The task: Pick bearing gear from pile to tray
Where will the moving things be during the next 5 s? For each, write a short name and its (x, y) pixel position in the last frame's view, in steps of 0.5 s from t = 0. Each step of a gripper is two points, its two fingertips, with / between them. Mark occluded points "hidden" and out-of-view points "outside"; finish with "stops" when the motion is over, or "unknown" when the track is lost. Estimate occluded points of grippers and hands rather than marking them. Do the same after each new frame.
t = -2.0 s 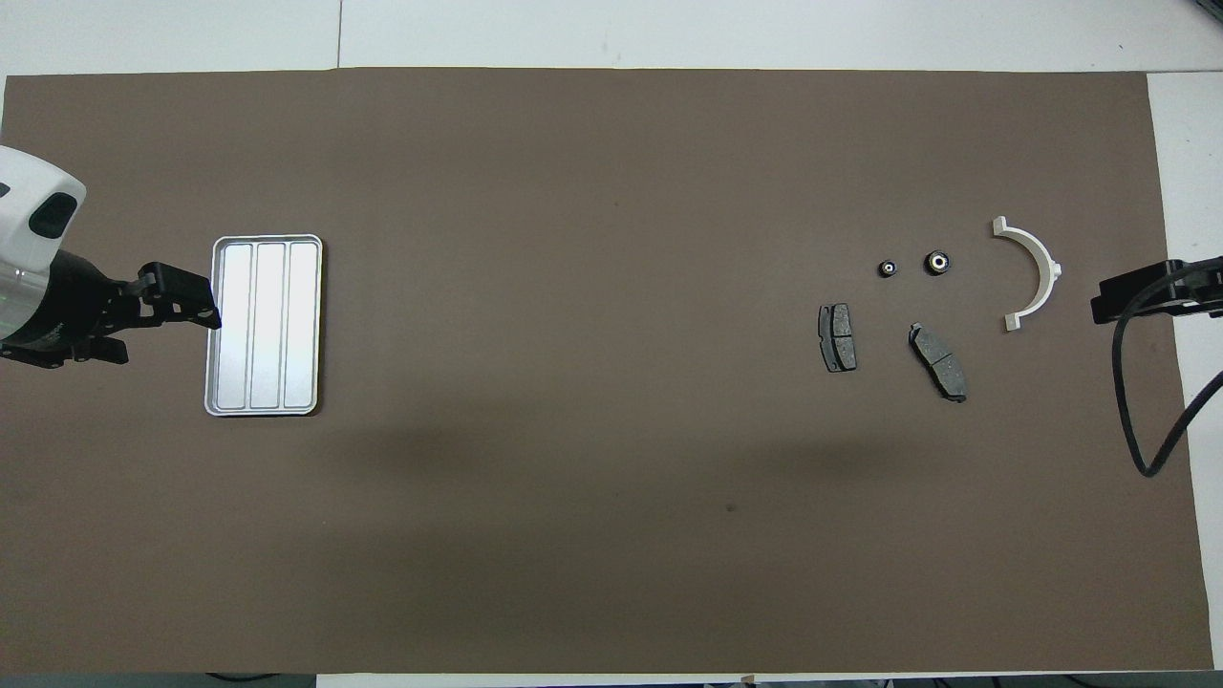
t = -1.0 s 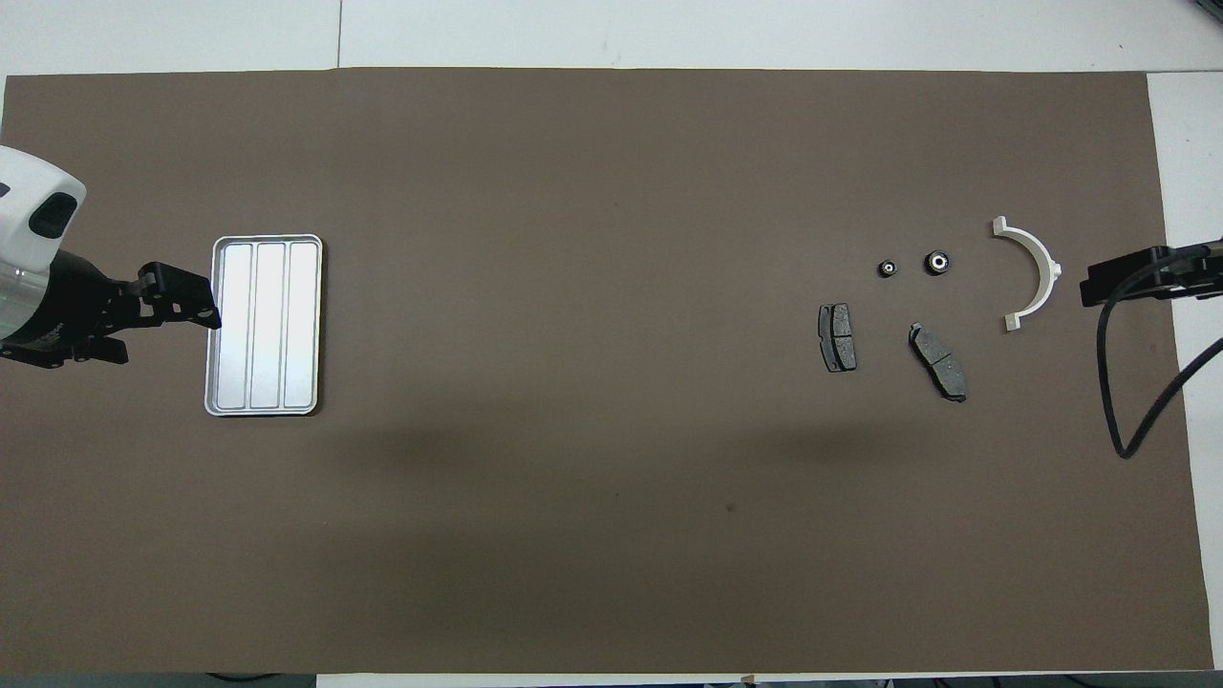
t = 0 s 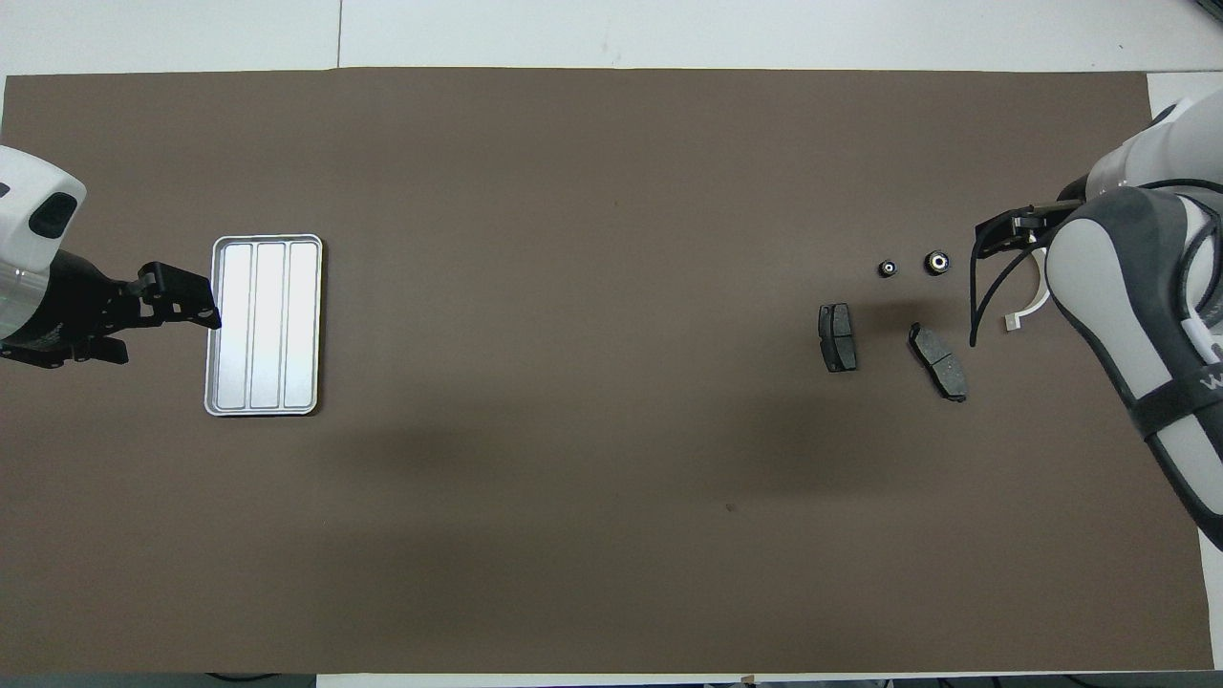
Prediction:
robot's right gripper: (1061, 245)/(984, 248) (1019, 243)/(949, 246) (994, 245)/(928, 248) (988, 247)/(923, 251) (975, 255)/(915, 259) (956, 261)/(928, 262) (947, 223)/(921, 225) (780, 250)/(751, 250) (646, 339)/(618, 337) (618, 362)/(592, 361) (618, 370)/(593, 370)

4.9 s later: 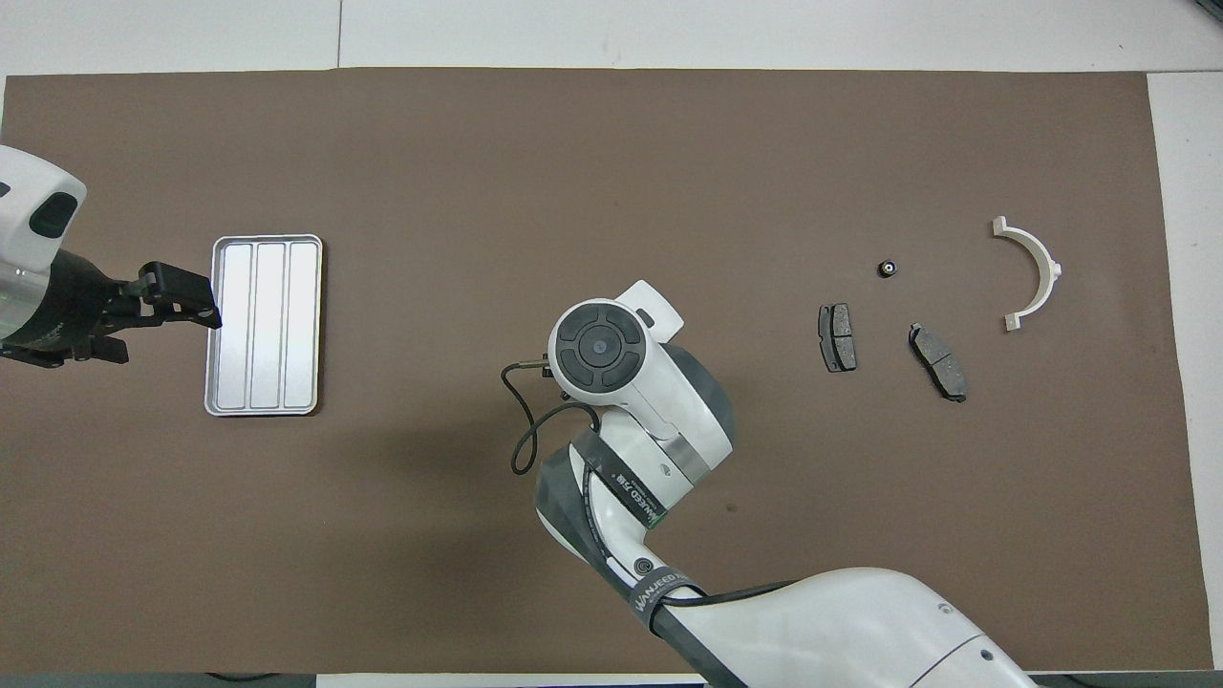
robot's left gripper: (209, 316)/(121, 349) (209, 316)/(121, 348) (214, 314)/(126, 346) (237, 315)/(148, 345) (409, 305)/(328, 335) (557, 302)/(489, 335) (613, 321)/(552, 351) (637, 361)/(577, 386) (638, 358)/(578, 385) (632, 360)/(584, 383) (619, 366)/(596, 376)
robot's right gripper: (617, 368)/(592, 368) (623, 373)/(598, 373) (628, 373)/(598, 373) (679, 335)/(617, 330) (857, 235)/(792, 239) (910, 236)/(848, 245) (917, 244)/(859, 254) (913, 248)/(860, 257) (903, 257)/(863, 264) (889, 261)/(873, 264) (914, 220)/(896, 223)

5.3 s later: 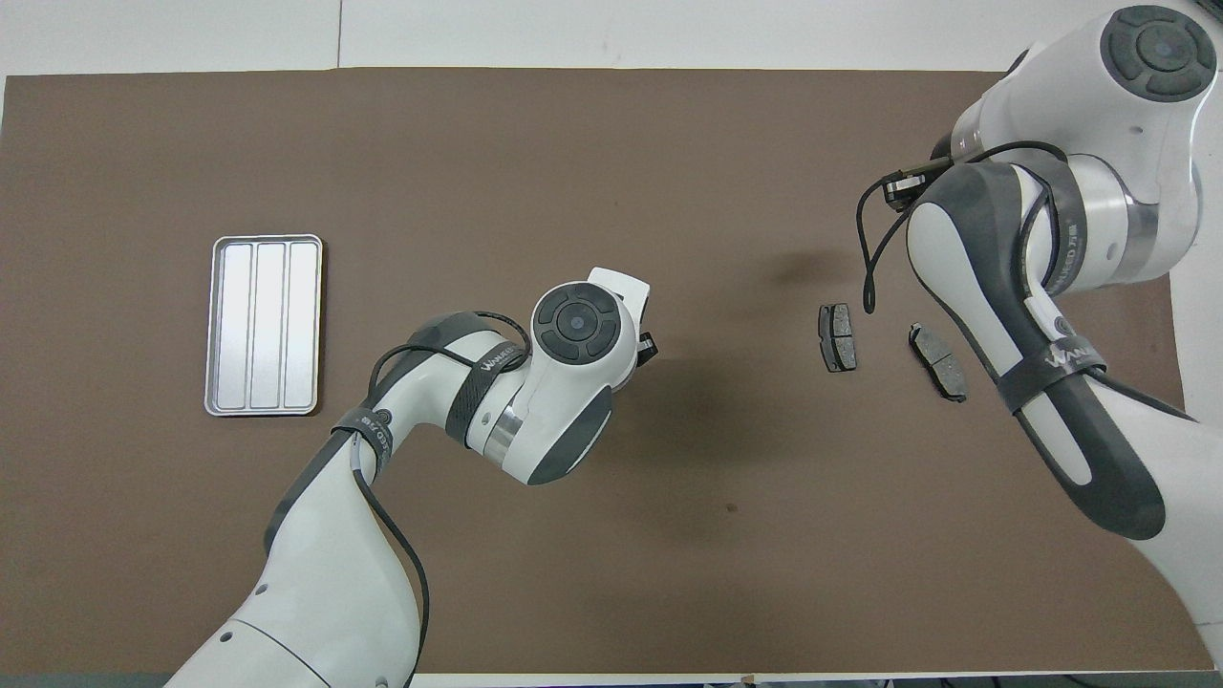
larger black bearing gear: hidden hidden (399, 356) (299, 362) (279, 366) (281, 371) (284, 374) (285, 375) (285, 375) (285, 375) hidden
robot's left gripper: (615, 367)/(593, 377) (558, 345)/(535, 358) (395, 344)/(369, 352) (285, 352)/(259, 358) (291, 359)/(267, 366) (288, 362)/(264, 369) (293, 366)/(269, 373) (296, 367)/(267, 375) (298, 340)/(232, 358) (391, 326)/(323, 349) (542, 317)/(477, 350)
robot's right gripper: (918, 198)/(899, 201) (858, 211)/(839, 213) (823, 230)/(804, 230) (691, 311)/(672, 308) (608, 370)/(591, 366) (608, 370)/(592, 366) (610, 373)/(594, 369) (615, 376)/(595, 371) (641, 346)/(587, 331) (799, 240)/(736, 245) (1059, 202)/(974, 222)

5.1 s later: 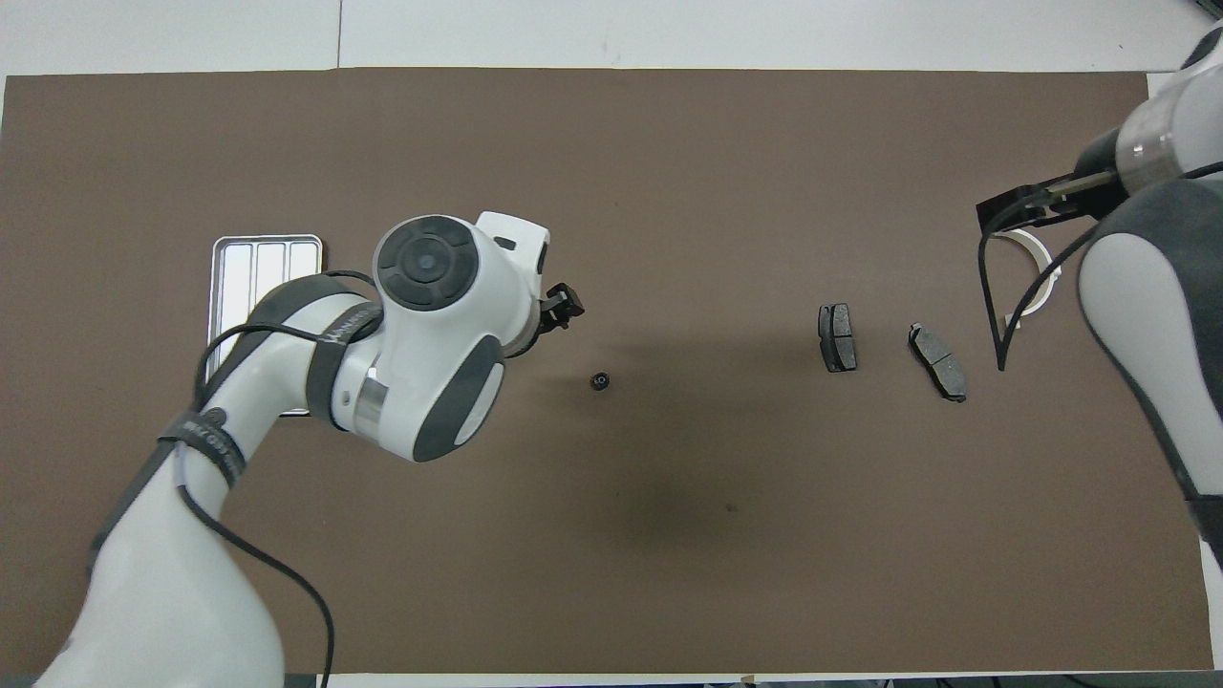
smaller black bearing gear: (602, 380) hidden hidden hidden hidden hidden (418, 312) (297, 298) (273, 297) (258, 298) (261, 301)
robot's left gripper: (562, 319)/(498, 353) (634, 353)/(573, 382) (625, 366)/(569, 393) (620, 369)/(578, 390) (610, 376)/(595, 384) (579, 355)/(564, 364) (428, 307)/(411, 315) (304, 289)/(287, 296) (276, 285)/(259, 291) (266, 291)/(250, 298) (267, 295)/(252, 302)
robot's right gripper: (1084, 206)/(994, 224) (1161, 259)/(1060, 277) (1164, 277)/(1063, 284) (1169, 282)/(1068, 288) (1182, 298)/(1079, 303) stops

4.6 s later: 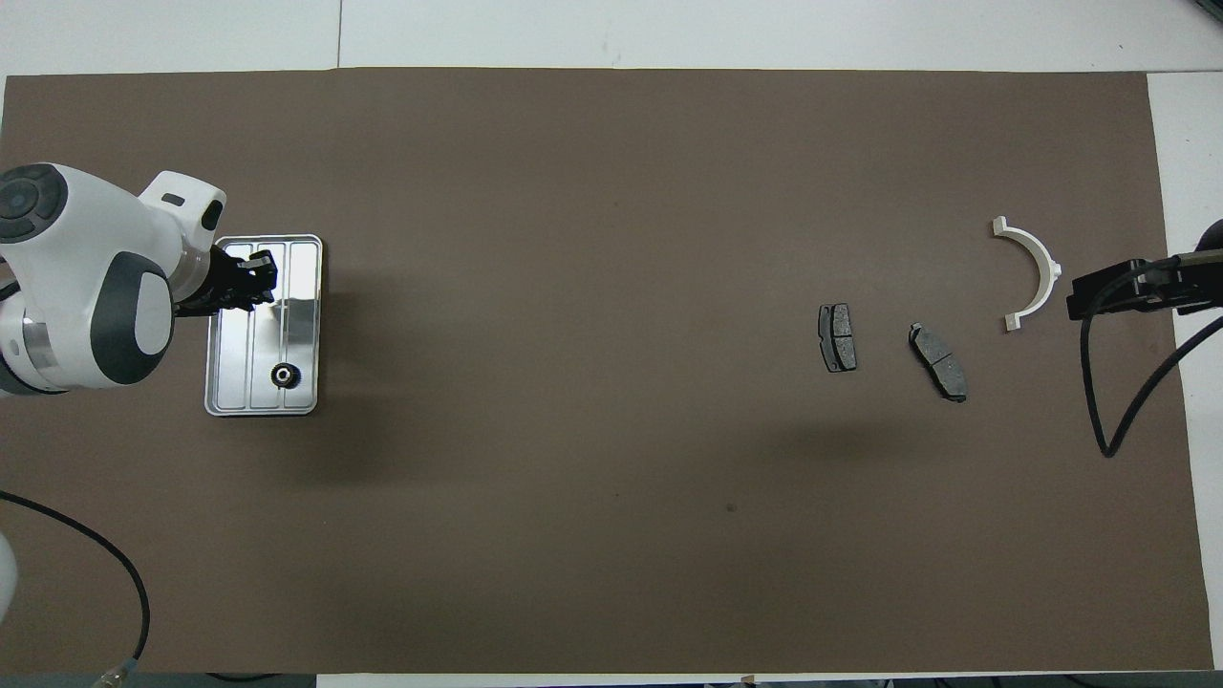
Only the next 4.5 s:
robot's left gripper: (264, 292)/(248, 299) (269, 296)/(253, 303) (283, 292)/(238, 312) (253, 278)/(184, 306) (189, 305)/(99, 335) (183, 333)/(86, 362) (192, 333)/(97, 362) (197, 322)/(102, 350) (198, 305)/(103, 333) (196, 302)/(101, 323)

